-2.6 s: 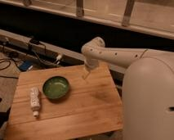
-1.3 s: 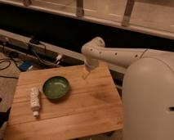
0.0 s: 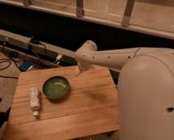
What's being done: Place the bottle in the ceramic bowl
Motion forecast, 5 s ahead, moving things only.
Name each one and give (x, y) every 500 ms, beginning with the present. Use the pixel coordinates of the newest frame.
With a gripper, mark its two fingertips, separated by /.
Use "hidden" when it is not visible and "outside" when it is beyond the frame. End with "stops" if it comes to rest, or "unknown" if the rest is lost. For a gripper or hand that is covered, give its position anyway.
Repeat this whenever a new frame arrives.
robot's right gripper: (76, 75)/(91, 68) (62, 79)/(77, 69) (62, 79)/(76, 68) (55, 86)/(68, 73) (45, 97)/(59, 83) (42, 98)/(57, 85) (37, 102)/(51, 87) (30, 107)/(43, 89) (21, 114)/(34, 95) (20, 117)/(33, 98) (24, 115)/(36, 98)

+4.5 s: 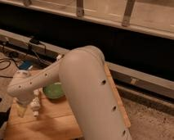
white plastic bottle: (35, 102) (35, 102) (35, 102) (34, 102) (30, 105) (28, 103) (31, 95) (39, 83) (46, 78) (49, 80) (49, 80)
robot's right gripper: (20, 117)/(33, 98) (24, 115)/(36, 98) (25, 114)/(38, 98) (25, 116)/(37, 100) (29, 112)/(33, 106) (30, 108)/(31, 107) (33, 98)/(34, 97) (41, 86)/(42, 85) (49, 82)/(50, 81) (50, 83)/(51, 81) (50, 83)/(51, 81)

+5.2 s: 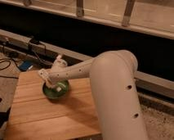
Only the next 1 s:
robot's right gripper: (50, 83)/(51, 81) (49, 84)/(52, 81) (46, 88)/(55, 77)

